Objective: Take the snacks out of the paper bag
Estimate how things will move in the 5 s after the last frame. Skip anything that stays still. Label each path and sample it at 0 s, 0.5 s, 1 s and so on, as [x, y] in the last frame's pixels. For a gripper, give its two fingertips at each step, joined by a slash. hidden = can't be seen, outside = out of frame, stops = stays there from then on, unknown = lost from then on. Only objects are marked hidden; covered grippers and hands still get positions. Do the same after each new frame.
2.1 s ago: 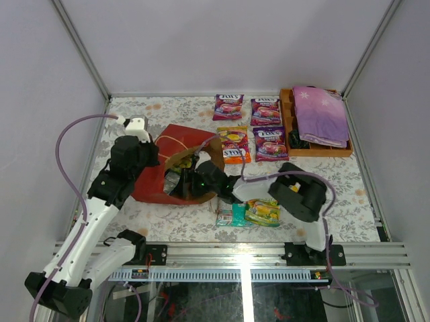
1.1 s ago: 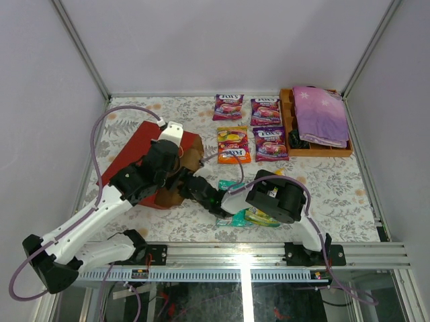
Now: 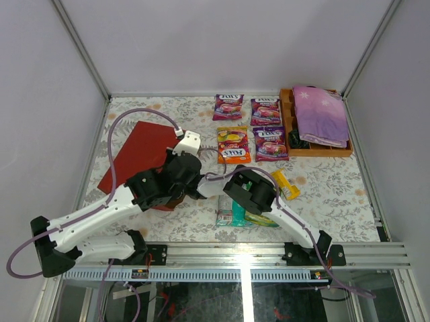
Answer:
red paper bag: [149, 164] [158, 174] [158, 174] [158, 174] [158, 174] [157, 172] [156, 172] [155, 172] [154, 171] [152, 173] [145, 171]
blue Doritos bag: hidden hidden hidden hidden hidden hidden hidden hidden hidden [165, 186] [176, 173]
robot's left gripper: [179, 159]/[179, 159] [171, 159]/[171, 159] [170, 159]/[170, 159] [171, 160]/[171, 160] [164, 162]/[164, 162] [162, 164]/[162, 164] [160, 164]/[160, 164] [160, 164]/[160, 164] [161, 164]/[161, 164] [149, 160]/[149, 160] [138, 158]/[138, 158]
robot's right gripper: [157, 162]/[158, 164] [177, 178]/[177, 178] [196, 188]/[196, 188] [241, 202]/[244, 202] [235, 180]/[257, 180] [189, 190]/[201, 191] [159, 175]/[168, 183] [164, 175]/[173, 184] [158, 176]/[158, 176] [168, 185]/[168, 185] [170, 177]/[170, 177]

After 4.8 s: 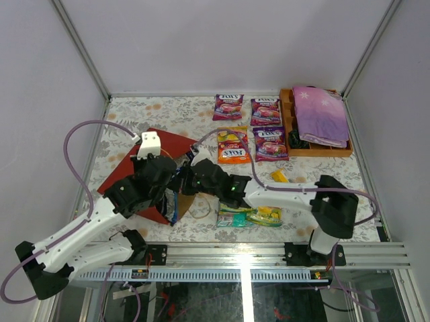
red paper bag: [151, 173] [132, 167] [134, 169] [140, 173] [141, 174] [140, 174] [140, 175] [140, 175] [143, 178] [148, 172] [146, 172]
blue Doritos bag: [169, 187] [190, 147] [196, 98] [182, 116] [191, 143] stops
robot's left gripper: [144, 159]/[144, 159] [133, 157]/[133, 157] [140, 165]/[140, 165] [142, 163]/[142, 163] [152, 167]/[152, 167] [147, 168]/[147, 168] [146, 170]/[146, 170] [146, 170]/[146, 170] [144, 162]/[144, 162] [136, 148]/[136, 148] [115, 134]/[115, 134]
robot's right gripper: [167, 185]/[167, 185] [188, 133]/[188, 133] [187, 91]/[187, 91] [177, 112]/[187, 114] [201, 122]/[212, 129] [194, 159]/[205, 158] [192, 202]/[202, 198] [187, 203]/[187, 202] [176, 228]/[176, 228] [176, 199]/[176, 199] [155, 159]/[155, 159]

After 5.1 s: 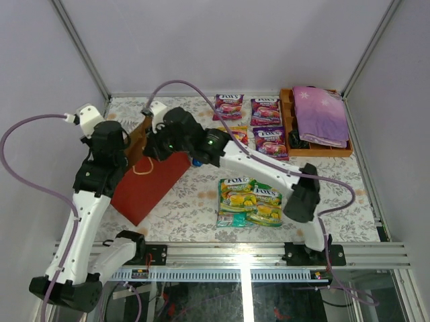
red paper bag: [144, 173] [132, 169] [99, 165] [102, 166] [108, 158] [109, 158] [109, 158] [111, 157] [118, 149] [125, 142] [124, 141]
robot's left gripper: [104, 138]/[104, 138] [80, 148]/[80, 148] [66, 144]/[66, 144] [70, 138]/[70, 138] [71, 132]/[71, 132] [71, 130]/[71, 130] [72, 129]/[72, 129] [75, 127]/[75, 127] [84, 119]/[85, 119] [84, 105]/[84, 105] [60, 105]/[87, 88]
robot's right gripper: [143, 153]/[143, 153] [131, 163]/[131, 163] [121, 165]/[136, 152] [160, 132]/[177, 117] [157, 165]/[171, 163] [149, 154]/[159, 156] [154, 144]/[162, 148] [158, 148]/[158, 148] [132, 126]/[132, 126] [132, 125]/[136, 126] [159, 99]/[172, 102]

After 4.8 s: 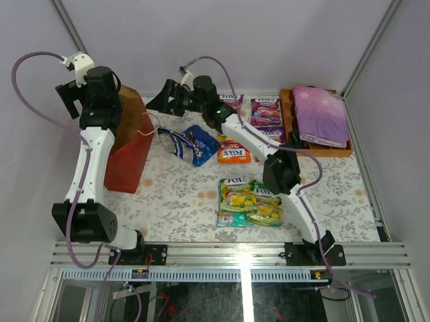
red paper bag: [124, 141] [123, 140] [118, 138] [115, 135] [105, 127] [112, 97] [109, 104] [105, 105] [102, 105] [99, 106] [97, 105]
robot's left gripper: [65, 105]/[89, 91] [86, 134]/[115, 124] [118, 138]/[141, 134] [126, 127]/[128, 127] [126, 108]/[126, 108] [131, 81]/[131, 81] [124, 89]/[124, 89] [118, 93]/[118, 93] [90, 70]/[117, 76] [61, 47]/[91, 31] [156, 148]/[176, 138]
robot's right gripper: [145, 106]/[157, 110] [186, 109]/[199, 106] [193, 131]/[206, 129] [194, 137]/[207, 135] [195, 142]/[206, 140] [194, 146]/[205, 143] [194, 153]/[204, 150] [194, 154]/[203, 151] [193, 155]/[202, 153] [196, 151]/[210, 149] [213, 145]/[229, 143]

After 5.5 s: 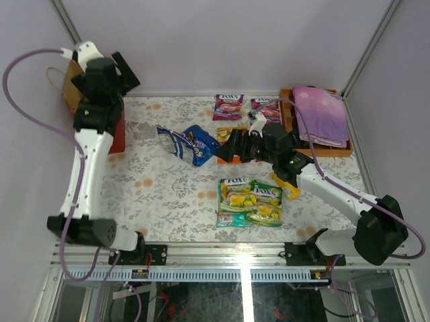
blue Doritos bag: [191, 144] [191, 144] [191, 144] [191, 144] [191, 144] [191, 144] [191, 144] [191, 144] [192, 145] [185, 154] [181, 161]
robot's left gripper: [99, 90]/[124, 75] [97, 95]/[115, 89] [108, 91]/[110, 90] [112, 96]/[112, 96] [99, 91]/[122, 93] [81, 68]/[112, 56] [152, 153]/[165, 138] [169, 145]/[180, 131] [178, 142]/[181, 138] [168, 160]/[168, 160] [166, 177]/[166, 177]
robot's right gripper: [214, 152]/[229, 151] [214, 157]/[228, 155] [215, 159]/[230, 156] [214, 159]/[228, 157] [212, 160]/[227, 158] [212, 161]/[226, 159] [219, 157]/[235, 155] [213, 151]/[229, 150] [200, 125]/[213, 123] [196, 136]/[208, 134] [191, 143]/[193, 143]

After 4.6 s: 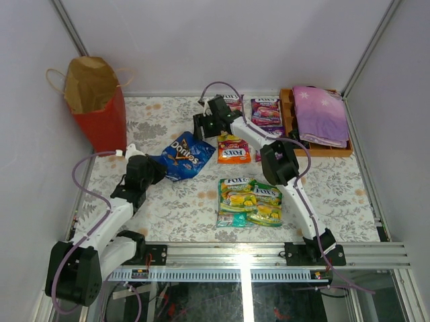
blue Doritos bag: [183, 157] [180, 163] [196, 152] [186, 157] [172, 171] [190, 153] [192, 152] [192, 146] [182, 148] [157, 160] [159, 163]
robot's left gripper: [166, 166]/[166, 166] [166, 179]/[166, 179] [162, 179]/[165, 177] [159, 178]/[165, 173] [145, 159]/[153, 154] [153, 172]/[160, 167] [166, 185]/[174, 179] [180, 174]/[182, 173] [168, 149]/[168, 149] [159, 181]/[174, 169] [154, 153]/[172, 142]
robot's right gripper: [192, 139]/[204, 137] [192, 143]/[192, 143] [184, 129]/[184, 129] [169, 134]/[169, 134] [157, 148]/[157, 147] [191, 123]/[204, 121] [196, 119]/[211, 112] [207, 133]/[222, 127] [212, 136]/[227, 129] [213, 140]/[228, 133] [213, 142]/[228, 136]

